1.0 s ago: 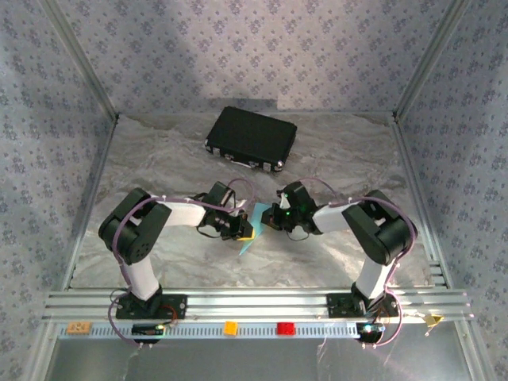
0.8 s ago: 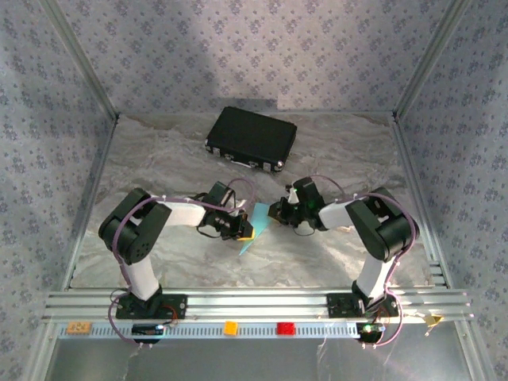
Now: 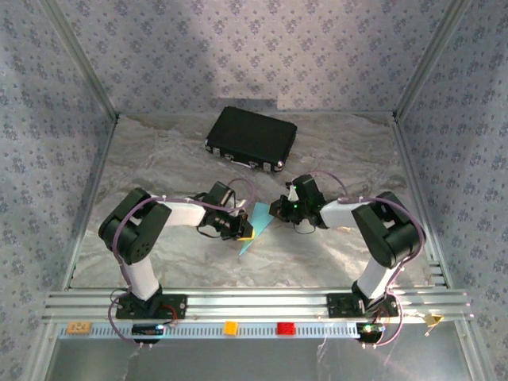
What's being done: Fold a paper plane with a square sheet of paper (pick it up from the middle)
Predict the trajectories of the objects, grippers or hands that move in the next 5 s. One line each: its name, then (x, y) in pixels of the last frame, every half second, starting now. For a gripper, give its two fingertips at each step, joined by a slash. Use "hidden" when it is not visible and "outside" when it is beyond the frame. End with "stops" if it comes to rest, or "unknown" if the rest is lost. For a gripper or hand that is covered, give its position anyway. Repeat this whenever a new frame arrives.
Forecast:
light blue folded paper plane: (257, 223) (257, 223) (257, 224) (258, 224) (259, 223) (259, 223) (260, 223) (260, 224) (252, 222) (244, 219) (237, 218)
robot's left gripper: (253, 238)/(253, 238) (255, 233)/(255, 233) (260, 236)/(260, 236) (246, 252)/(246, 252) (236, 229)/(241, 228) (241, 233)/(246, 231) (245, 234)/(250, 233) (249, 237)/(254, 236) (254, 240)/(255, 239) (248, 227)/(248, 227) (232, 229)/(232, 229)
robot's right gripper: (269, 211)/(270, 211) (271, 214)/(271, 214) (271, 214)/(271, 214) (270, 214)/(270, 214) (267, 211)/(270, 212) (262, 228)/(265, 229) (262, 235)/(266, 236) (261, 237)/(264, 238) (261, 237)/(264, 238) (272, 229)/(275, 230) (277, 229)/(280, 230)

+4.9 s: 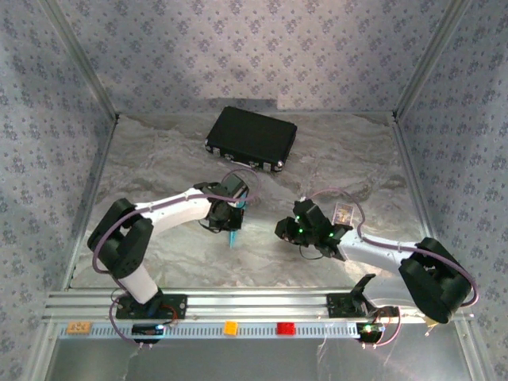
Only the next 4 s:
robot's left gripper: (233, 227)/(233, 227) (232, 230)/(233, 230) (231, 230)/(234, 230) (230, 232)/(234, 232) (230, 232)/(239, 233) (229, 235)/(239, 235) (229, 225)/(240, 224) (165, 194)/(195, 186) (133, 186)/(161, 180)
robot's right gripper: (277, 229)/(280, 230) (277, 230)/(280, 232) (276, 231)/(280, 232) (276, 231)/(279, 232) (276, 233)/(280, 234) (279, 231)/(283, 233) (294, 224)/(299, 227) (337, 190)/(361, 195) (343, 188)/(366, 190)

